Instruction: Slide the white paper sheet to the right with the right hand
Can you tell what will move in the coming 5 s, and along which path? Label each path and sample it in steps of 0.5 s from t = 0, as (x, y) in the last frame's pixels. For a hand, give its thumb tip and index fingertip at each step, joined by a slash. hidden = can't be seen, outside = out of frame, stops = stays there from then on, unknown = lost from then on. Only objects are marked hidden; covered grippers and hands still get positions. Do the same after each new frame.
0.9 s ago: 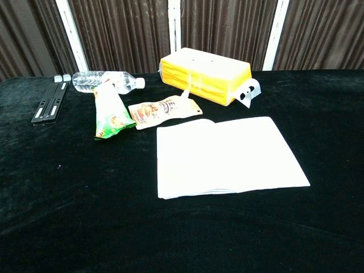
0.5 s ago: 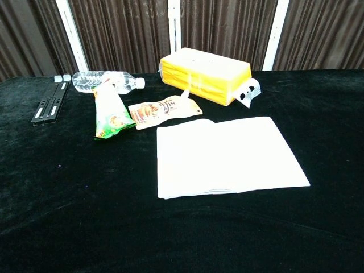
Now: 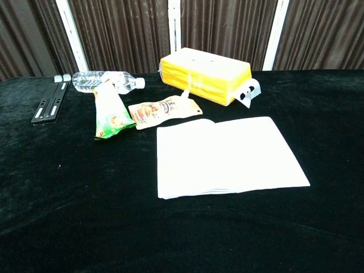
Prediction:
white paper notebook: (227, 157) (227, 157) (227, 157) (227, 157) (227, 157) (227, 157) (227, 157) (227, 157) (230, 145) (246, 127) (260, 130)
robot hand with orange fingertips: outside (354, 142)/(334, 72) (271, 151)/(257, 90) (220, 175)/(214, 118) (215, 191)/(211, 133) (218, 194)/(215, 139) (208, 200)/(208, 144) (201, 201)/(202, 144) (205, 171)/(205, 126) (229, 140)/(231, 105) (274, 112)/(283, 82)

